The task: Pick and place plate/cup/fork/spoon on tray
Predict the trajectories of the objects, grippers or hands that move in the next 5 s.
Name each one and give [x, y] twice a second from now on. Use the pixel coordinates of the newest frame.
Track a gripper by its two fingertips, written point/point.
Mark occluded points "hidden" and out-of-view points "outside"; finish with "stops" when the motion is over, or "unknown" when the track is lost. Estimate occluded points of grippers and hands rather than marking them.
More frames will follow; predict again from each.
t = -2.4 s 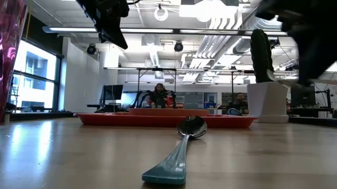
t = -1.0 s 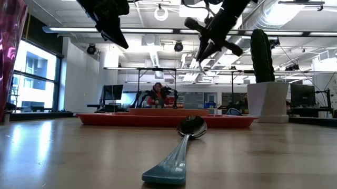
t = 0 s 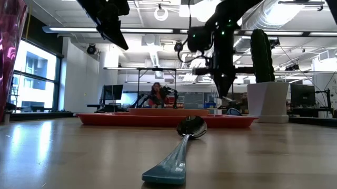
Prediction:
metal fork: [223, 97] [223, 106] [223, 114] stops
robot's left gripper: [127, 49]/[127, 49] [127, 49]/[127, 49] [127, 49]/[127, 49] [127, 49]/[127, 49] [127, 49]/[127, 49] [127, 49]/[127, 49] [117, 46]/[117, 46] [94, 18]/[94, 18] outside [42, 0]/outside [19, 19]/[6, 5]
robot's right gripper: [221, 99]/[221, 99] [224, 116]/[224, 116] [226, 123]/[226, 123] [225, 123]/[227, 123] [219, 120]/[224, 120] [222, 112]/[226, 112] [214, 91]/[218, 91] [196, 52]/[200, 52] [190, 29]/[194, 30] [191, 24]/[195, 25] [191, 24]/[195, 25]

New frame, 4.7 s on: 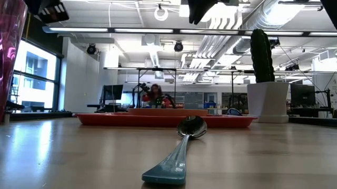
pink translucent cup: [5, 55] [5, 55] [6, 55] [32, 51] [65, 46] [90, 47] [103, 56] [117, 65] [119, 79] [119, 93] [120, 93]
robot's left gripper: [34, 14]/[23, 1] [11, 16]/outside [15, 40]/[4, 30] [15, 42]/[14, 41] [55, 29]/[55, 29] [95, 38]/[95, 38] [105, 53]/[105, 53] [114, 51]/[114, 51] [118, 68]/[118, 68] [118, 79]/[118, 79] [119, 80]/[119, 80]

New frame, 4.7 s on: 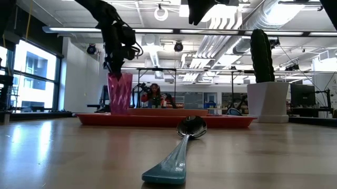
robot's left gripper: [118, 80]/[118, 80] [119, 80]/[119, 80] [119, 80]/[119, 80] [119, 79]/[121, 78] [124, 65]/[125, 65] [115, 41]/[117, 39] [100, 19]/[102, 16] [93, 17]/[93, 14] [90, 14]/[90, 10] stops
robot's right gripper: [191, 24]/[194, 25] [191, 24]/[194, 25] [191, 24]/[194, 25] [191, 24]/[194, 25] [191, 24]/[194, 25] [191, 17]/[194, 20] outside/[200, 3] outside outside/[211, 2] [174, 35]/[194, 40] [177, 88]/[201, 91]

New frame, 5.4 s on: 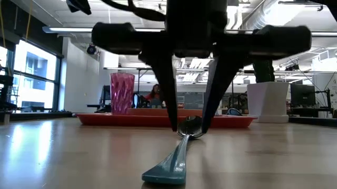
spoon with teal handle: [177, 152] [184, 152] [190, 153] [192, 124] [188, 73] [183, 45] [181, 37] [210, 58] [221, 77] [226, 92] [221, 100]
robot's left gripper: [90, 14]/[89, 10] [90, 14]/[89, 10] [90, 14]/[89, 10] [90, 14]/[88, 11] [90, 14]/[89, 11] [90, 14]/[89, 11] [90, 14]/[89, 10] [91, 15]/[90, 12] [92, 17]/[91, 14] [100, 25]/[99, 22] [109, 28]/[109, 27]
robot's right gripper: [179, 124]/[203, 127] [181, 143]/[196, 144] [185, 143]/[186, 143] [185, 119]/[185, 119] [195, 72]/[195, 72] [176, 44]/[176, 44] [179, 39]/[179, 39] [208, 61]/[208, 61] [225, 81]/[225, 81] [221, 94]/[221, 94] [215, 98]/[215, 98]

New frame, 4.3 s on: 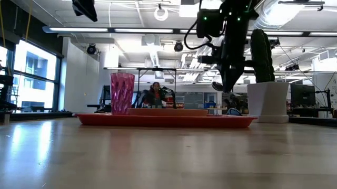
spoon with teal handle: [227, 89] [223, 97] [219, 105] [216, 111] [216, 113] stops
robot's left gripper: [96, 21]/[95, 18] [104, 29]/[104, 27] [114, 26]/[114, 25] [113, 28]/[114, 28] [113, 29]/[113, 28] [113, 29]/[113, 28] [113, 29]/[113, 28] [113, 29]/[113, 28] [113, 29]/[113, 28] [112, 25]/[113, 23] [109, 10]/[109, 6]
robot's right gripper: [225, 93]/[225, 93] [218, 94]/[218, 94] [214, 107]/[214, 107] [214, 113]/[214, 113] [214, 119]/[214, 119] [215, 119]/[215, 119] [215, 120]/[215, 120] [214, 119]/[216, 120] [213, 117]/[215, 118] [204, 87]/[206, 87] [179, 33]/[180, 35]

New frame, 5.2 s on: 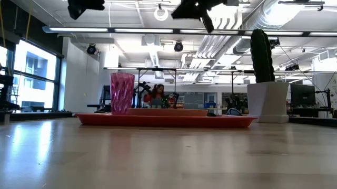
robot's left gripper: [105, 9]/[104, 4] [85, 14]/[83, 9] [78, 26]/[75, 22] [80, 44]/[77, 40] [80, 50]/[77, 46] stops
robot's right gripper: [173, 17]/[173, 19] outside outside outside outside outside [277, 1]/[275, 3] [267, 33]/[266, 35] [265, 45]/[264, 47] stops

